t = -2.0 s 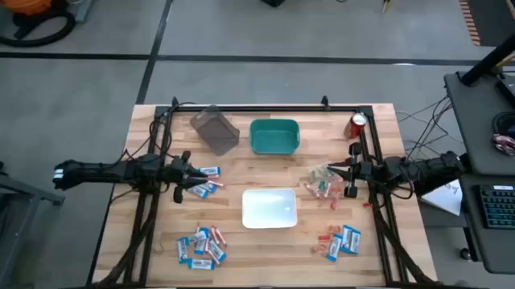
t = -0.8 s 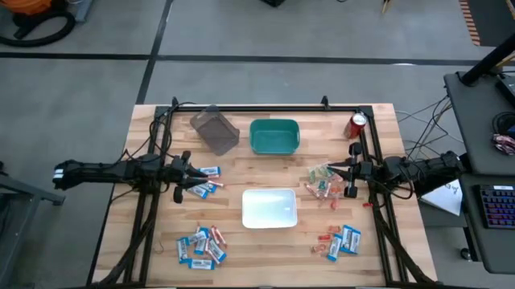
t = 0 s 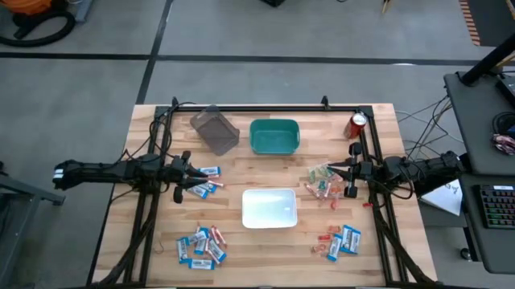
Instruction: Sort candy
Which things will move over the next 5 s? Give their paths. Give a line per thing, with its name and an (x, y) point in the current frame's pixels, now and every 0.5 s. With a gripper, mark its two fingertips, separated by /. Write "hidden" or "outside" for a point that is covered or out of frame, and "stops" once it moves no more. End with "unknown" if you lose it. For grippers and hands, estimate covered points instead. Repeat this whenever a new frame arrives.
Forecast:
robot's left gripper: (208, 178)/(207, 181) (208, 178)/(207, 181) (208, 178)/(207, 181) (208, 178)/(207, 181) (205, 161)/(204, 164) (205, 156)/(204, 159) (222, 174)/(222, 176) (208, 192)/(209, 195) (200, 194)/(201, 202) (197, 187)/(197, 195) (195, 186)/(195, 194)
robot's right gripper: (325, 170)/(325, 168) (325, 170)/(325, 168) (325, 170)/(325, 168) (325, 170)/(325, 168) (325, 168)/(325, 166) (334, 147)/(334, 146) (340, 143)/(340, 142) stops

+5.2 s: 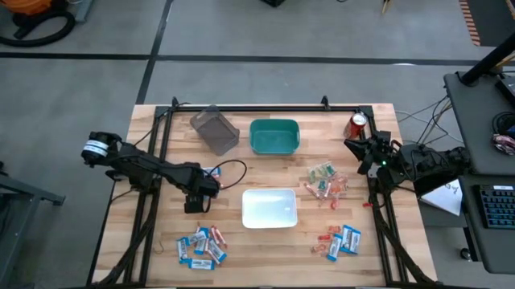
blue and white candy bar: hidden hidden (214, 193) (251, 193) (258, 197) (258, 201) stops
robot's left gripper: (195, 186)/(195, 194) (195, 191)/(195, 191) (211, 197)/(211, 198) (261, 190)/(261, 191) (259, 199)/(259, 200) (259, 199)/(259, 204) (257, 203)/(257, 209) (244, 196)/(243, 203) (238, 183)/(238, 190) stops
robot's right gripper: (339, 144)/(340, 144) (338, 147)/(338, 146) (338, 148)/(338, 147) (338, 148)/(338, 147) (338, 148)/(338, 147) (338, 147)/(338, 146) (337, 150)/(337, 149) (328, 165)/(328, 165) (324, 185)/(325, 184) (314, 191)/(315, 190) (313, 193)/(317, 187)

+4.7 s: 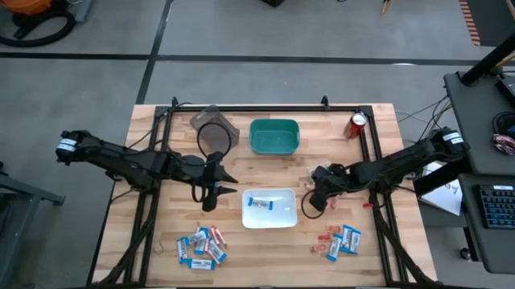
pink candy roll: (312, 190) (312, 190) (312, 190) (308, 187) (298, 166) (288, 139) hidden hidden hidden (279, 140) (279, 140)
robot's left gripper: (237, 183)/(237, 190) (237, 183)/(237, 190) (237, 183)/(237, 190) (237, 183)/(237, 190) (238, 183)/(237, 190) (238, 183)/(238, 190) (232, 184)/(232, 191) (223, 186)/(224, 192) (223, 189)/(224, 195) (213, 197)/(214, 203) (209, 208)/(210, 213)
robot's right gripper: (313, 191)/(315, 188) (311, 194)/(315, 188) (312, 192)/(312, 191) (308, 191)/(308, 191) (299, 170)/(299, 170) (292, 132)/(292, 132) (282, 133)/(282, 133) (276, 137)/(277, 135) (276, 137)/(278, 133) (283, 159)/(284, 155) (293, 184)/(293, 179)

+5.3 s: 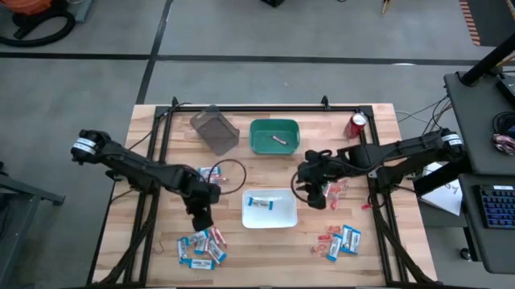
blue and white candy bar: (196, 238) (196, 238) (196, 238) (196, 238) (196, 237) (196, 237) hidden (242, 203) (253, 195) stops
robot's left gripper: (201, 222)/(203, 227) (194, 239)/(196, 244) (193, 237)/(194, 244) (190, 236)/(192, 243) (191, 234)/(193, 240) (190, 242)/(190, 243) (218, 230)/(218, 231) (245, 191)/(246, 191) (258, 197)/(258, 198) (255, 196)/(255, 197) (252, 195)/(252, 196)
robot's right gripper: (297, 190)/(297, 185) (295, 190)/(295, 185) (294, 187)/(294, 181) (293, 185)/(293, 180) (293, 185)/(293, 180) (293, 186)/(294, 181) (276, 186)/(275, 181) (263, 198)/(261, 192) (255, 198)/(254, 195) (258, 197)/(257, 193) (261, 202)/(259, 188)

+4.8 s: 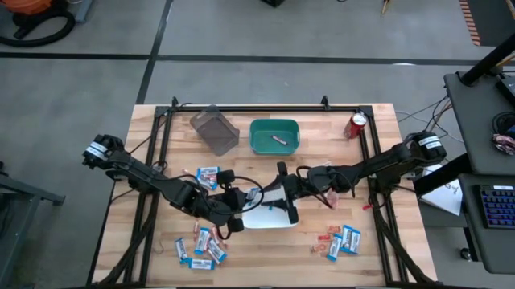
blue and white candy bar: (252, 194) (252, 193) (256, 193) (259, 195) (265, 197) (274, 202) (280, 208) (282, 214) stops
robot's left gripper: (252, 196)/(252, 197) (252, 195)/(252, 196) (258, 196)/(258, 196) (259, 196)/(259, 196) (244, 195)/(245, 202) (215, 220)/(216, 227) (198, 237)/(200, 244) (193, 235)/(197, 240) (192, 224)/(196, 228) stops
robot's right gripper: (261, 203)/(259, 192) (260, 196)/(259, 181) (258, 199)/(256, 186) (258, 198)/(257, 197) (259, 197)/(259, 196) (279, 200)/(279, 198) (279, 205)/(280, 198) (277, 216)/(278, 209) stops

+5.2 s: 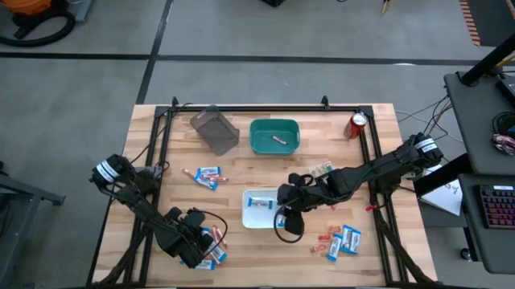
pink candy roll: hidden hidden (214, 212) (215, 194) (224, 191) (231, 185) (238, 180) (245, 177) stops
robot's left gripper: (196, 224)/(197, 225) (201, 222)/(201, 222) (215, 210)/(215, 211) (216, 192)/(216, 193) (226, 192)/(227, 192) (235, 184)/(235, 185) (243, 180)/(244, 181) (248, 176)/(248, 177) (251, 178)/(251, 179) stops
robot's right gripper: (277, 212)/(278, 205) (268, 201)/(269, 194) (254, 199)/(254, 192) (252, 181)/(253, 174) (253, 182)/(252, 176) (253, 183)/(253, 176) (249, 186)/(249, 177) (248, 185)/(248, 176) (247, 183)/(247, 177) stops

